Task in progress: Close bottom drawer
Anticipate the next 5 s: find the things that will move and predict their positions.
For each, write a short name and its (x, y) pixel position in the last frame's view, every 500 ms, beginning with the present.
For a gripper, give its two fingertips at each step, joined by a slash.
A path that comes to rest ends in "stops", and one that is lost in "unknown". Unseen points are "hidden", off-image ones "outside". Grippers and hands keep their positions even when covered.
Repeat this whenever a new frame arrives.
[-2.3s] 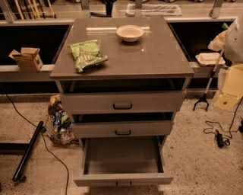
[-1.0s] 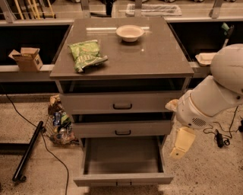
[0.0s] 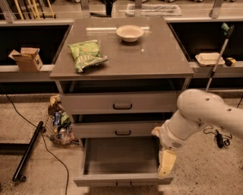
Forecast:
robot gripper: (152, 133)/(160, 178) (149, 142)/(156, 185) (144, 150)/(150, 191) (143, 151)/(150, 191) (143, 156)/(151, 192) (143, 162)/(153, 193) (142, 165)/(153, 193) (146, 174)/(151, 193) (150, 185)/(150, 189) (150, 185)/(151, 188) (151, 184)/(152, 187)

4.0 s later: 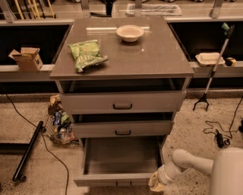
gray drawer with black handle: (123, 160) (123, 159) (123, 159) (123, 158) (123, 158) (123, 156) (123, 151) (123, 148) (123, 146) (123, 145) (123, 141)
robot gripper: (150, 185)/(150, 189) (150, 185)/(151, 188) (151, 184)/(152, 187) (152, 184)/(153, 186) (151, 181)/(155, 191) (151, 175)/(158, 193) (151, 167)/(162, 193) (149, 163)/(157, 188) (148, 164)/(151, 179) (148, 158)/(151, 176) (150, 150)/(156, 180)

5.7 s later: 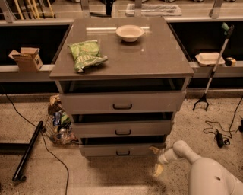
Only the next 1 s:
robot gripper: (149, 148)/(154, 176) (149, 147)/(154, 174) (149, 147)/(151, 170)

